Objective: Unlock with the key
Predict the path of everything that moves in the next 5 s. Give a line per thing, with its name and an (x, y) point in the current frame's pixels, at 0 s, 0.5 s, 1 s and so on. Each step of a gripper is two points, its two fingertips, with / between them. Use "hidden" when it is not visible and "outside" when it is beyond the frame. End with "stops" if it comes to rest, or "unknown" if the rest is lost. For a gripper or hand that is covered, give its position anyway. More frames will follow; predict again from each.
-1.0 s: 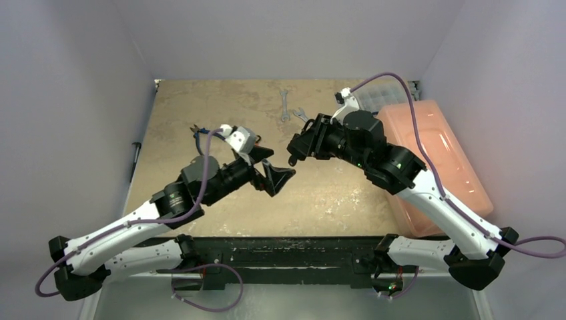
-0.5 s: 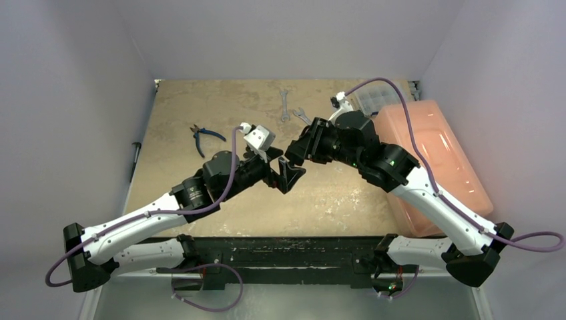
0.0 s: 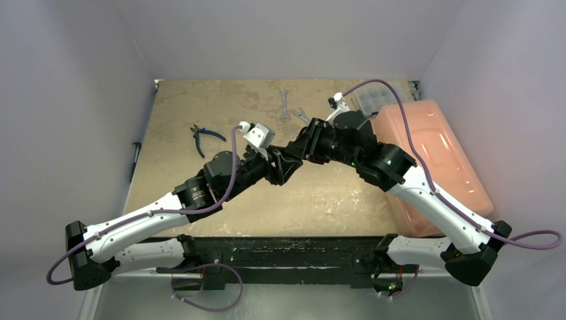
black padlock with key: (293, 154) (288, 156) (285, 157) (284, 159) (285, 162) (289, 167) (293, 171) (294, 176) (293, 179) (295, 180) (297, 177)
robot's left gripper: (288, 151)/(300, 159) (280, 156)/(294, 165) (273, 158)/(287, 167) (273, 160)/(287, 170) (272, 162)/(285, 172) (274, 166)/(287, 178) (280, 169)/(290, 184) (279, 173)/(286, 189) (276, 174)/(283, 190) (283, 173)/(291, 189) (285, 173)/(296, 187)
robot's right gripper: (287, 149)/(293, 150) (276, 146)/(297, 152) (286, 137)/(306, 140) (281, 140)/(295, 138) (275, 147)/(289, 147) (286, 154)/(305, 149) (300, 168)/(316, 143) (303, 189)/(310, 158) (299, 179)/(301, 173) (305, 182)/(307, 176) (306, 184)/(310, 176)

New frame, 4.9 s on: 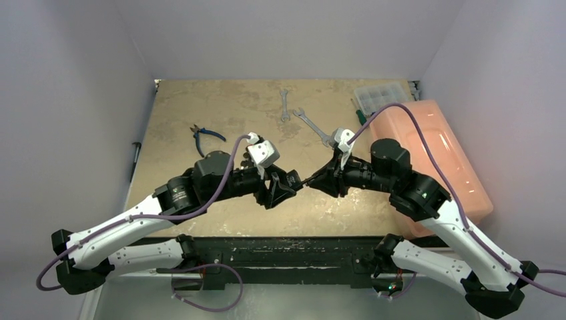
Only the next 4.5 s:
black padlock with key: (299, 180) (293, 168) (293, 172) (290, 172) (281, 170) (277, 161) stops
robot's left gripper: (286, 174)/(296, 189) (278, 166)/(291, 177) (278, 170)/(291, 179) (277, 172)/(291, 178) (268, 171)/(282, 174) (263, 162)/(277, 162) (260, 159)/(283, 156) (256, 147)/(281, 145) (231, 136)/(260, 135) (195, 142)/(226, 140)
robot's right gripper: (308, 184)/(311, 178) (302, 192)/(306, 178) (299, 185)/(307, 171) (300, 183)/(314, 164) (298, 183)/(315, 163) (296, 182)/(313, 163) (295, 182)/(312, 164) (304, 164)/(326, 153) (306, 157)/(331, 150) (306, 155)/(331, 153)

